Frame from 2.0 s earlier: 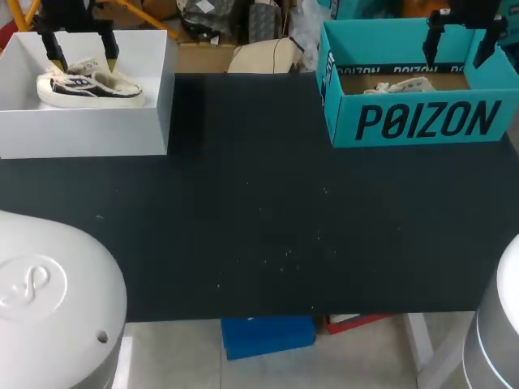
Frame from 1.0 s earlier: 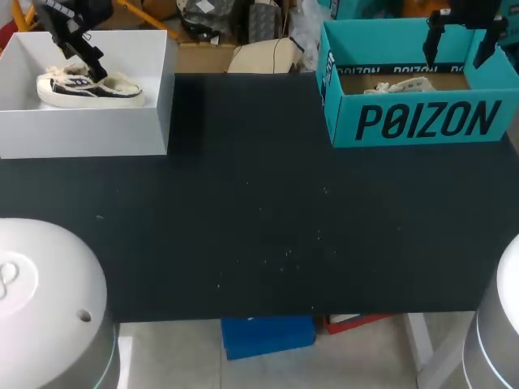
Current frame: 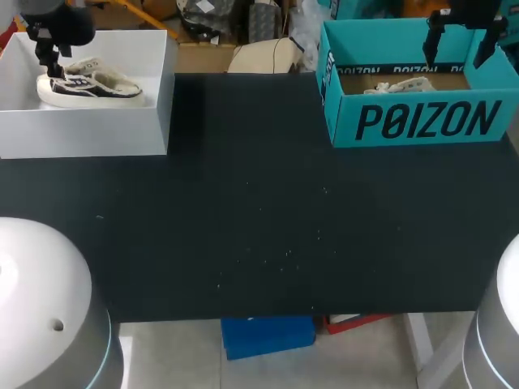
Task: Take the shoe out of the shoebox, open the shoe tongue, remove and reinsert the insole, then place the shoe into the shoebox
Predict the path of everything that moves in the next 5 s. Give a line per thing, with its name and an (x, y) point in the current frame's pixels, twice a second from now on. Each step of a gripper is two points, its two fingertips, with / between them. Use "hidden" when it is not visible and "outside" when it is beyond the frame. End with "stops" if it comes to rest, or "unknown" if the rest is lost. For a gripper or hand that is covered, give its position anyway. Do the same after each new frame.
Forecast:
black and white canvas shoe: (91, 86) (91, 86) (91, 86) (91, 86) (91, 85) (81, 63) (96, 48) (179, 71) (246, 128) (254, 173) (246, 193)
robot's left gripper: (68, 57)/(64, 78) (80, 60)/(78, 73) (87, 79)/(85, 90) (90, 92)/(88, 103) (92, 94)/(92, 95) (82, 74)/(82, 75) (96, 48)/(96, 49) (199, 73)/(200, 74) (264, 139)/(264, 141) (268, 183)/(269, 185) (255, 206)/(255, 207)

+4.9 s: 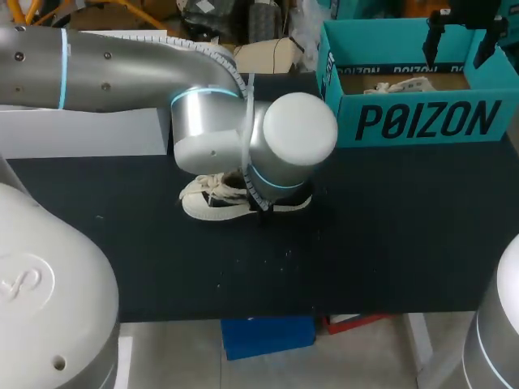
robot's left gripper: (256, 203)/(256, 204) (266, 193)/(265, 216) (239, 156)/(238, 195) (196, 135)/(190, 172) (191, 135)/(185, 173) stops
robot's right gripper: (431, 67)/(472, 67) (431, 67)/(472, 67) (431, 67)/(472, 67) (431, 67)/(472, 67) (431, 67)/(472, 67) (431, 67)/(472, 67) (397, 78)/(434, 63) (384, 113)/(406, 87) (380, 129)/(380, 98) (339, 161)/(338, 122) (336, 180)/(337, 143)

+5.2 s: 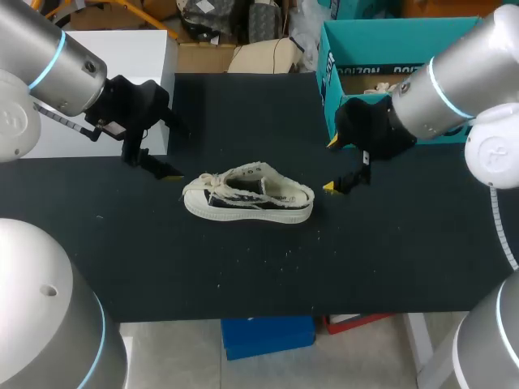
robot's left gripper: (189, 135)/(183, 173) (189, 135)/(183, 173) (189, 135)/(183, 173) (190, 135)/(183, 173) (190, 135)/(183, 173) (190, 135)/(183, 173) (190, 135)/(183, 173) (186, 128)/(189, 165) (194, 129)/(204, 164) (199, 130)/(225, 153) (209, 138)/(248, 150)
robot's right gripper: (327, 188)/(330, 153) (302, 201)/(311, 165) (295, 202)/(303, 168) (288, 211)/(297, 178) (284, 215)/(292, 185) (285, 220)/(292, 190) stops

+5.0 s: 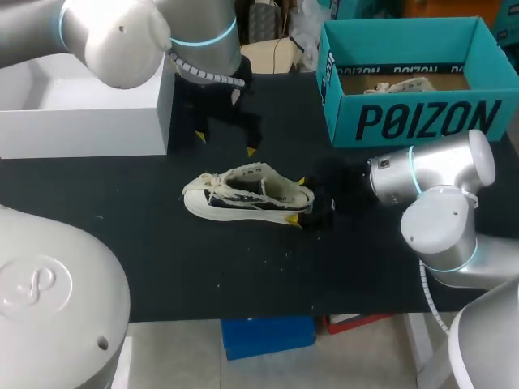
robot's left gripper: (209, 138)/(248, 150) (219, 154)/(260, 162) (235, 161)/(275, 171) (235, 175)/(273, 188) (229, 181)/(265, 196) (241, 185)/(250, 189) (250, 180)/(251, 180) (240, 167)/(241, 168) (214, 175)/(215, 175) (190, 171)/(209, 176) (161, 174)/(202, 181)

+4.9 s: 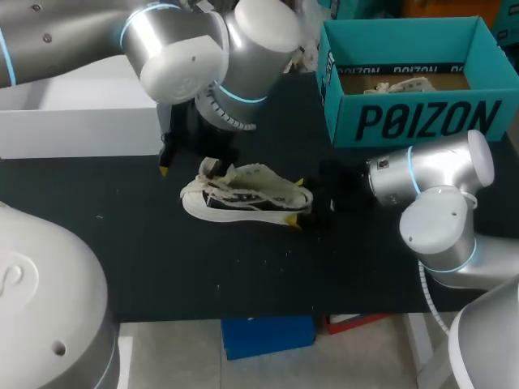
robot's left gripper: (165, 172)/(205, 179) (152, 181)/(192, 186) (154, 184)/(195, 189) (184, 154)/(206, 160) (212, 156)/(212, 156) (222, 157)/(222, 157) (234, 159)/(234, 159) (240, 160)/(240, 160) (241, 170)/(241, 170) (253, 177)/(253, 177) (256, 178)/(256, 178)

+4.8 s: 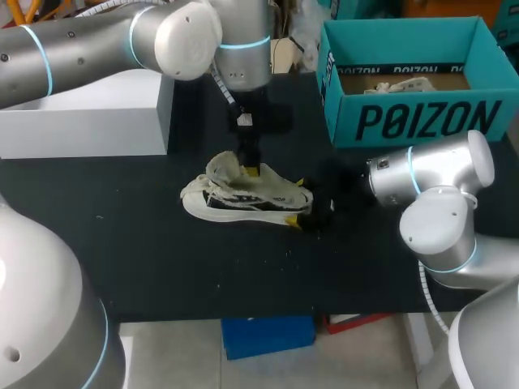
robot's left gripper: (256, 178)/(256, 178) (252, 180)/(252, 180) (258, 189)/(258, 189) (257, 205)/(257, 205) (259, 215)/(259, 215) (259, 215)/(259, 215) (262, 210)/(257, 217) (258, 203)/(255, 214) (253, 203)/(251, 218) (247, 198)/(247, 213) (244, 197)/(245, 208)

